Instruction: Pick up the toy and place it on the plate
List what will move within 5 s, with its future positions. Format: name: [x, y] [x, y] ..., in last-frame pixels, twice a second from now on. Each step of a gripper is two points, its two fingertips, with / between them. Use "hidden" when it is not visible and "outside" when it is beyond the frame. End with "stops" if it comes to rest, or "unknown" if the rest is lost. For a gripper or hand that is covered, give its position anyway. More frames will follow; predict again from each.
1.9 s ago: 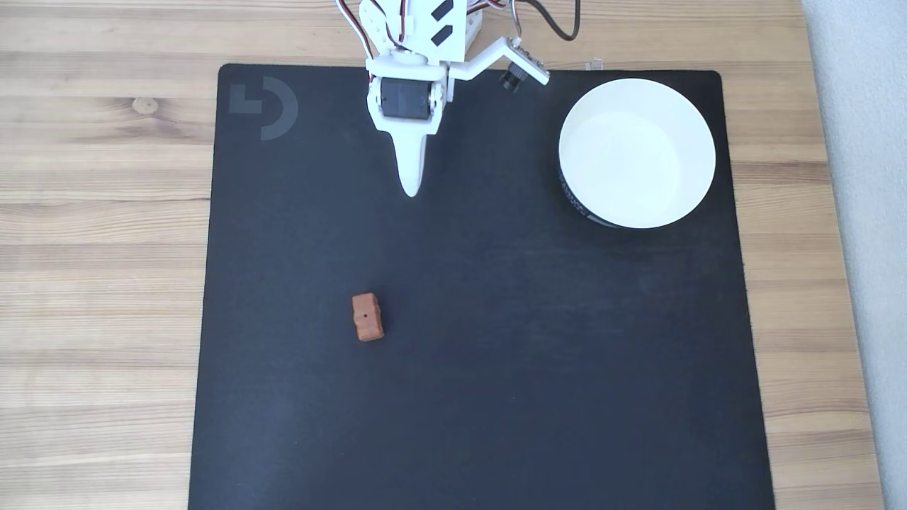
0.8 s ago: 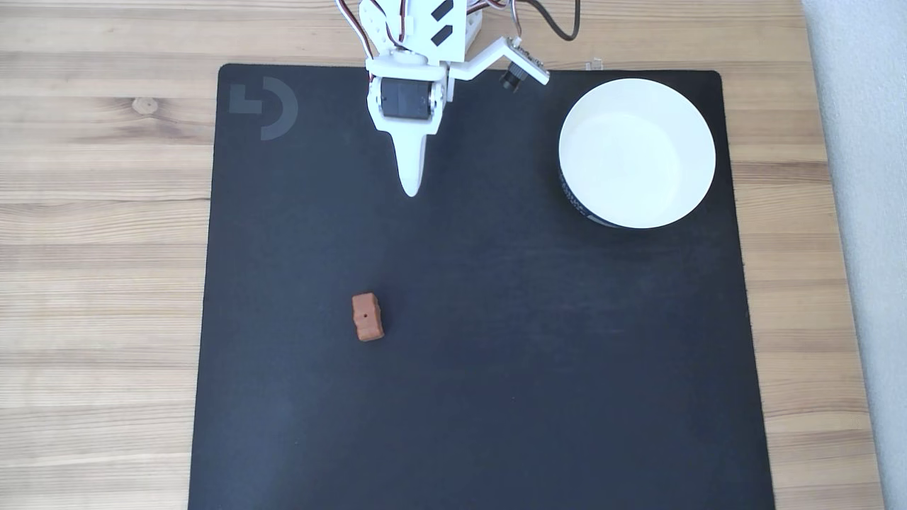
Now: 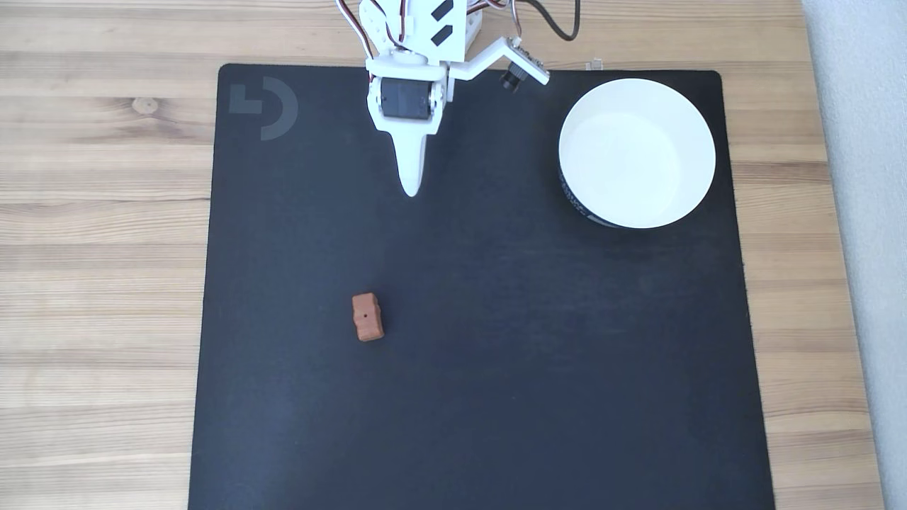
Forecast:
gripper: [413, 194]/[413, 194] [413, 194]/[413, 194] [410, 194]/[410, 194] [407, 190]/[407, 190] [355, 205]/[355, 206] [321, 275]/[321, 275] [352, 321]/[352, 322] [374, 315]/[374, 315] [376, 314]/[376, 314] [368, 292]/[352, 330] [369, 282]/[354, 320]

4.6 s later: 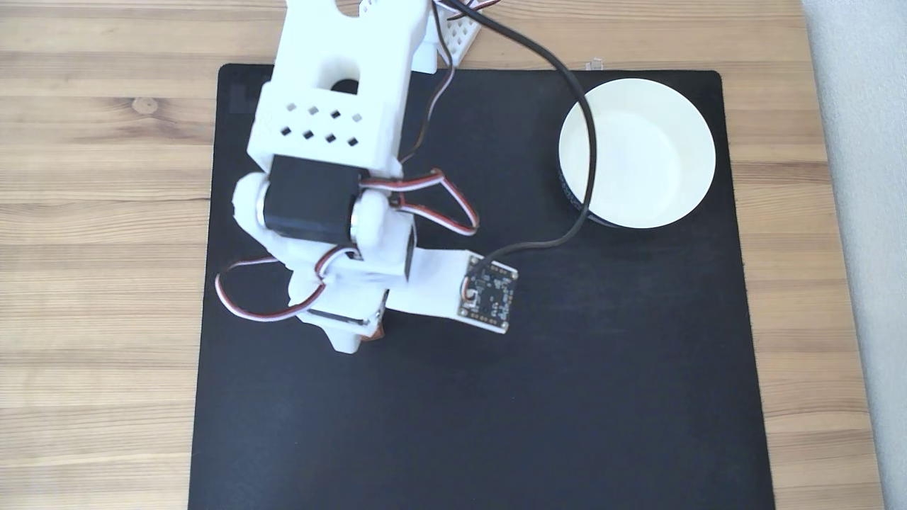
gripper: [372, 288]/[356, 326] [369, 282]/[353, 320] [370, 275]/[346, 325] [373, 277]/[333, 316] [370, 295]/[313, 305] [365, 310]/[309, 313] [379, 320]/[324, 324] [395, 318]/[342, 325] [398, 308]/[350, 313] [397, 312]/[389, 313] [396, 314]/[389, 315]

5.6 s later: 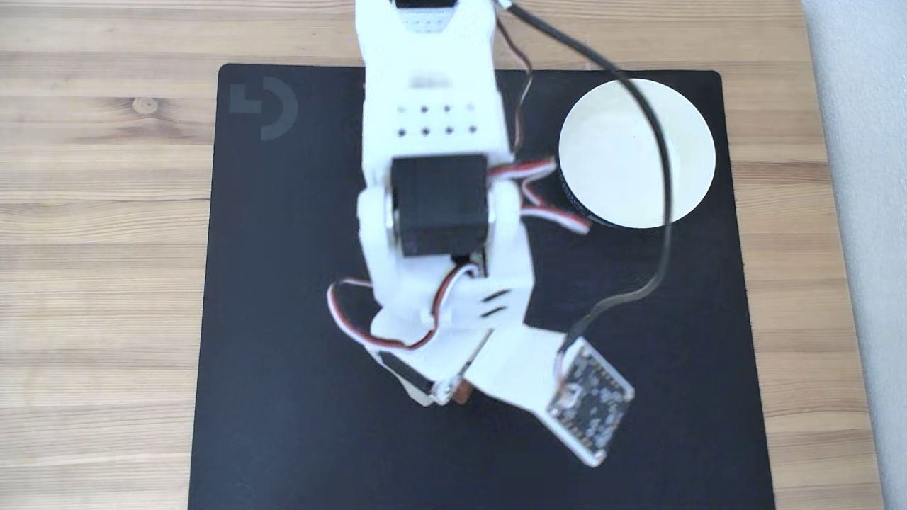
brown toy block: [452, 382] [525, 309] [615, 192] [644, 120] [609, 141] [627, 200] stops
gripper: [458, 379]/[452, 386] [505, 311]/[500, 318] [631, 185]/[631, 191] [655, 127]/[656, 132] [612, 133]/[611, 139] [612, 134]/[610, 159] [590, 169]/[590, 170] [433, 219]/[433, 219] [416, 204]/[416, 204] [414, 203]/[414, 203] [408, 202]/[408, 203]

